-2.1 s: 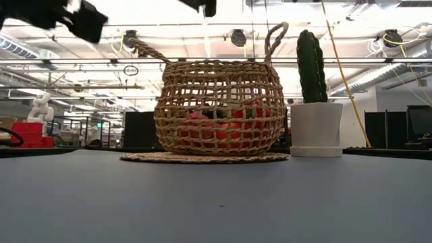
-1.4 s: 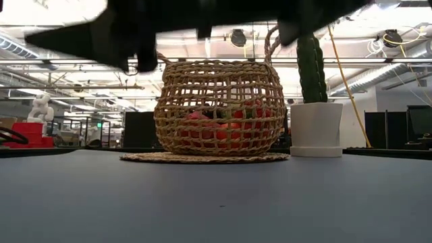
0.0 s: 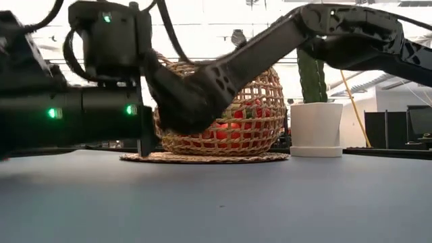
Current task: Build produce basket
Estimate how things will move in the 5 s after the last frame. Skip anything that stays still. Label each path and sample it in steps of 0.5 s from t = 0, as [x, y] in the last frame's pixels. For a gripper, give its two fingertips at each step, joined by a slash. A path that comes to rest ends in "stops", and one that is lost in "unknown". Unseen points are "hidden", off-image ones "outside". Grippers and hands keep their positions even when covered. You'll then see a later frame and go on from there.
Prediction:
robot's left gripper: outside outside [95, 14]/[54, 4] [103, 10]/outside [97, 20]/outside [82, 93]/[68, 70] [70, 126]/[64, 115] [49, 118]/[24, 98] outside outside outside
robot's right gripper: outside outside outside outside [20, 45]/[20, 45] [165, 24]/[166, 33] [166, 43]/[170, 58] [174, 77]/[180, 89] [178, 81]/[185, 94] [179, 88]/[187, 100] [179, 88]/[187, 101]

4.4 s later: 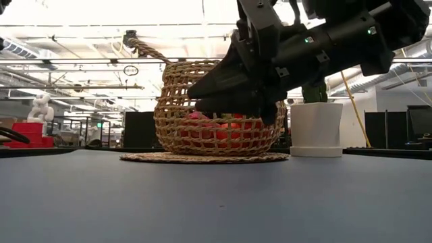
red strawberry: hidden hidden hidden hidden [88, 18] [92, 15] [94, 18] [96, 23] [116, 85] [180, 31] [203, 55]
robot's left gripper: outside outside outside [68, 17]/[17, 6] outside outside outside outside outside [118, 24]/[107, 6] [65, 98]/[56, 61]
robot's right gripper: [179, 88]/[187, 100] [179, 88]/[187, 101] [178, 87]/[186, 100] [144, 13]/[158, 52] outside/[104, 50] outside/[112, 13] outside/[102, 28] outside/[100, 29] [89, 41]/[118, 83] outside/[189, 7] [201, 60]/[216, 56]

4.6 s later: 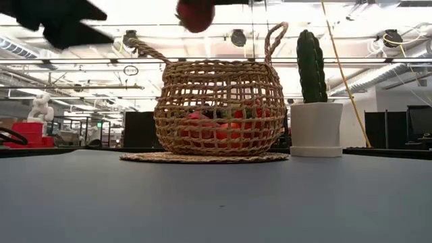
red strawberry: [195, 14] [206, 65] [216, 117] stops
robot's left gripper: [113, 40]/[105, 18] [59, 105]/[48, 70] [55, 101]/[19, 68] [83, 35]/outside [119, 95]/[106, 72] outside outside outside outside outside outside
robot's right gripper: [181, 2]/[201, 6] [202, 63]/[218, 60] [202, 58]/[224, 55] outside outside/[128, 28] [58, 26]/[108, 55] [71, 44]/[114, 79] [62, 21]/[110, 70] [65, 30]/[112, 75] [63, 25]/[111, 74] [63, 26]/[114, 81]

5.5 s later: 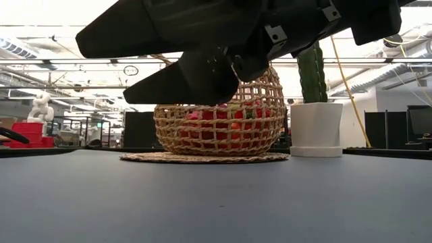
robot's right gripper: [61, 22]/[114, 82] [67, 36]/[118, 92] [68, 39]/[117, 89] [57, 8]/[109, 70] [63, 25]/[108, 77] [56, 7]/[103, 62] [55, 3]/[103, 62] outside/[99, 47] outside/[99, 50] outside/[100, 50] [57, 5]/[105, 68]

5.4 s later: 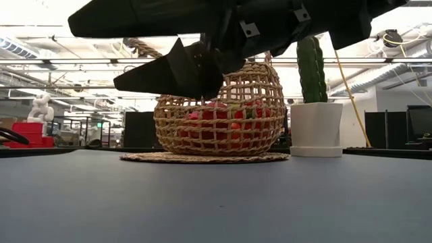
red apple: hidden hidden hidden hidden hidden hidden hidden hidden hidden [61, 39] [100, 44]
robot's left gripper: outside outside outside outside outside outside outside outside outside [114, 47]/[58, 35] [154, 48]/[120, 49]
robot's right gripper: [58, 9]/[107, 72] [56, 3]/[106, 70] outside/[105, 69] [56, 5]/[107, 74] [63, 24]/[111, 84] [62, 26]/[109, 88] [60, 22]/[107, 88] [56, 7]/[100, 79] outside/[86, 62] outside/[107, 57] [83, 4]/[130, 73]

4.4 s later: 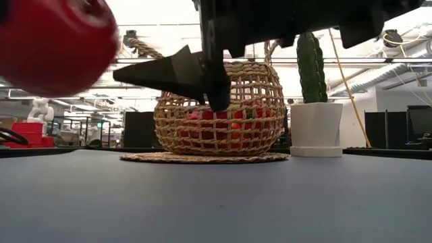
red apple: [53, 38] [92, 43] [131, 48] [166, 56] [198, 67] [217, 76] [217, 80] [221, 88] [226, 81] [230, 83] [231, 107]
robot's left gripper: [101, 45]/[30, 23] [150, 48]/[116, 45] [163, 51]/[123, 48] outside [150, 16]/[158, 11] [159, 49]/[169, 44] [155, 38]/[161, 25] [152, 38]/[159, 24] [152, 37]/[158, 23] [149, 39]/[157, 24] [129, 24]/[134, 7]
robot's right gripper: outside/[106, 65] [82, 2]/[129, 74] [105, 29]/[146, 76] outside [201, 28]/[219, 30] [204, 62]/[221, 69] [208, 69]/[223, 74] [212, 78]/[225, 80] [213, 78]/[230, 82] [222, 33]/[237, 47] outside/[252, 14]

